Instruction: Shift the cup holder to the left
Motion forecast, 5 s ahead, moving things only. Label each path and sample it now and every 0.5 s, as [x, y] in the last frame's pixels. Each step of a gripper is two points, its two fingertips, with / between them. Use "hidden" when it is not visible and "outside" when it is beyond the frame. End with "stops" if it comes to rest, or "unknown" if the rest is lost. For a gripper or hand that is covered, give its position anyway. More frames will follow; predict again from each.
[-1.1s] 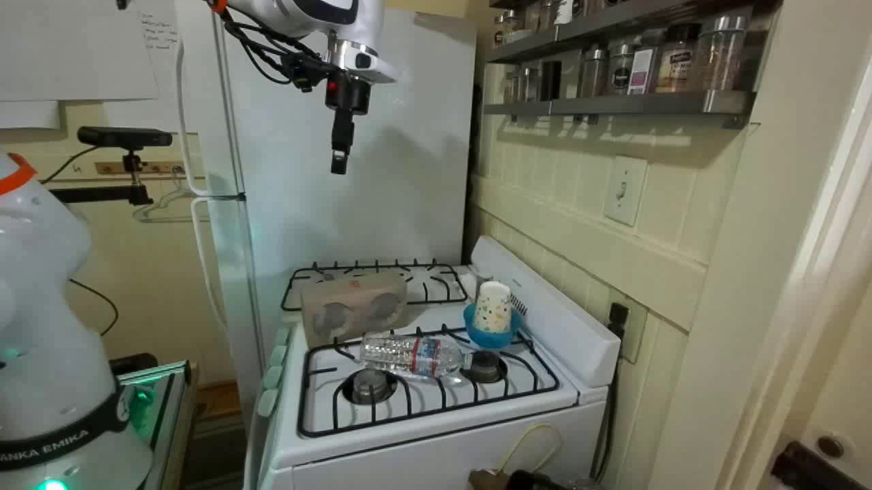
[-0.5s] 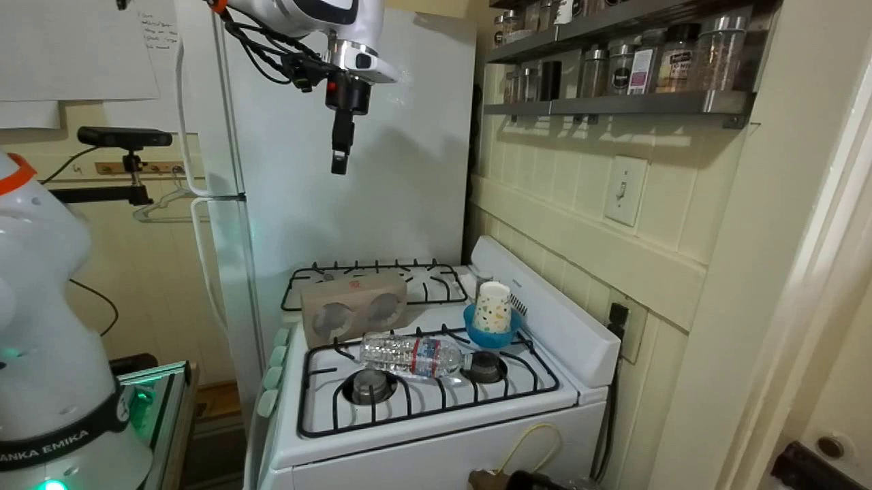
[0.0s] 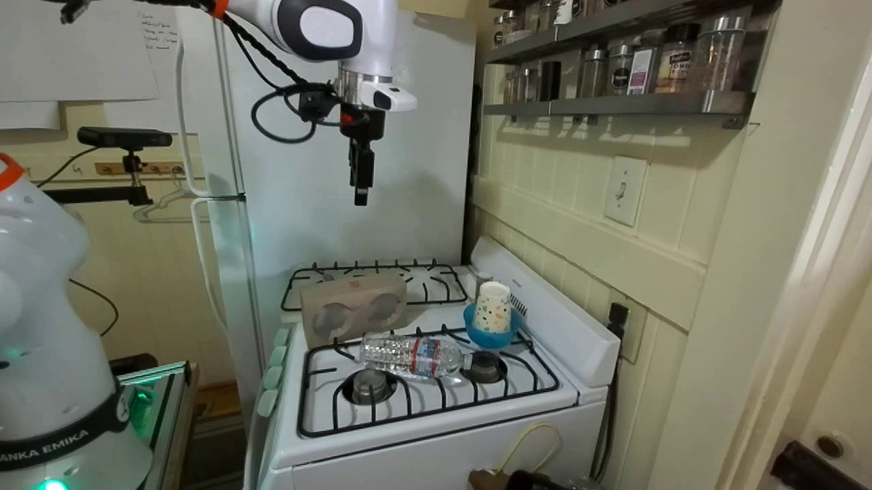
cardboard cup holder: [354, 309] [354, 309] [354, 309] [354, 309] [354, 309] [356, 306] [358, 304] [371, 264] [384, 233] [390, 226] [387, 233]
gripper: [361, 206]/[356, 189] [371, 246]/[362, 213] [372, 257]/[363, 222] [374, 273]/[367, 236] [374, 301]/[366, 264] [384, 307]/[377, 272] [387, 292]/[385, 277] [387, 250]/[386, 248] [413, 200]/[412, 198] [414, 203]/[413, 200] [405, 217]/[405, 215]

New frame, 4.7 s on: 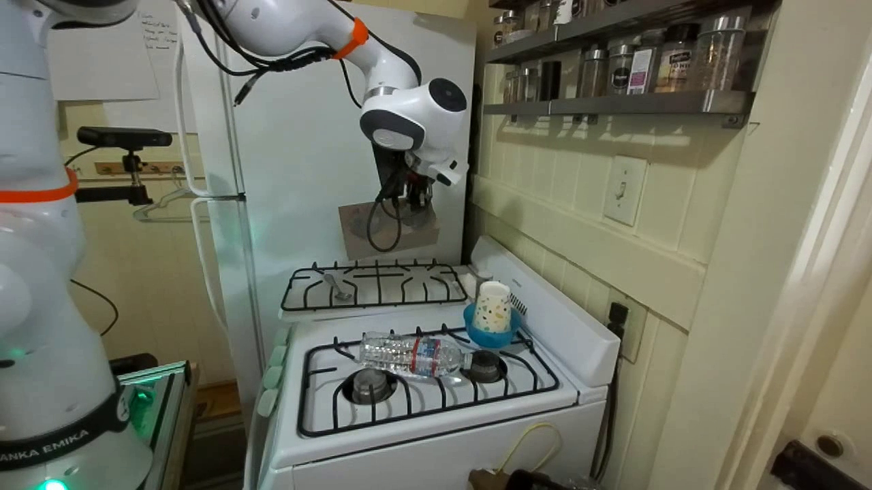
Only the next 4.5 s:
cardboard cup holder: [388, 227] [386, 239] [379, 233] [379, 235] [387, 253] [388, 256] [395, 261] stops
gripper: [409, 206]/[409, 203] [406, 223]/[406, 222] [402, 222]/[402, 221] [402, 225]/[402, 224] [405, 232]/[405, 225] [407, 234]/[406, 217] [412, 254]/[409, 235] [419, 258]/[411, 243] [419, 231]/[408, 220] [437, 219]/[423, 207]

